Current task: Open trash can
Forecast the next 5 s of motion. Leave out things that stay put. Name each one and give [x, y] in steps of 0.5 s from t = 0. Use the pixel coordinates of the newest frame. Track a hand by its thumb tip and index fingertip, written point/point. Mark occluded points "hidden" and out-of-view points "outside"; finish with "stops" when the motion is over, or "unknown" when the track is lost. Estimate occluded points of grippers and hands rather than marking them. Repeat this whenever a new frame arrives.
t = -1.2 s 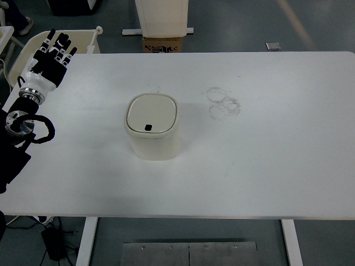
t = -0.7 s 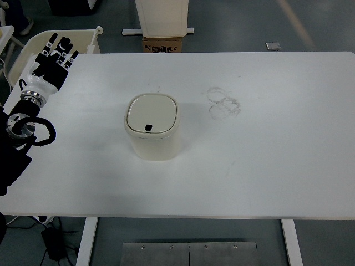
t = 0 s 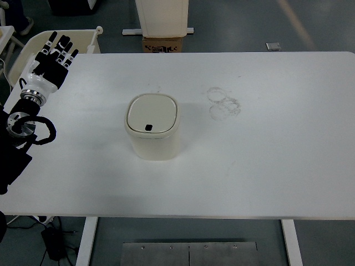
black and white robot hand: [64, 35]/[55, 32] [66, 28]/[57, 24] [84, 25]/[75, 13] [84, 19]/[77, 4] [79, 30]/[81, 10] [87, 60]/[101, 29] [97, 88]/[120, 49] [109, 111]/[137, 74] [120, 134]/[154, 99] [125, 149]/[162, 115] [128, 155]/[165, 122]

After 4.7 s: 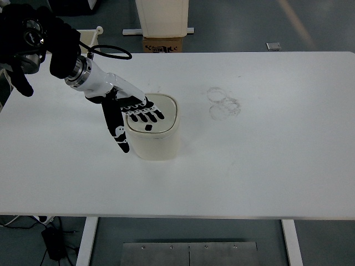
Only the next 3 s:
cream trash can lid: [151, 113] [152, 114] [152, 114] [151, 84] stops
black and white robot hand: [127, 152]/[164, 118] [129, 158]/[165, 125] [129, 158]/[166, 126] [130, 94]/[158, 55] [123, 49]/[135, 10] outside [72, 0]/[64, 0]

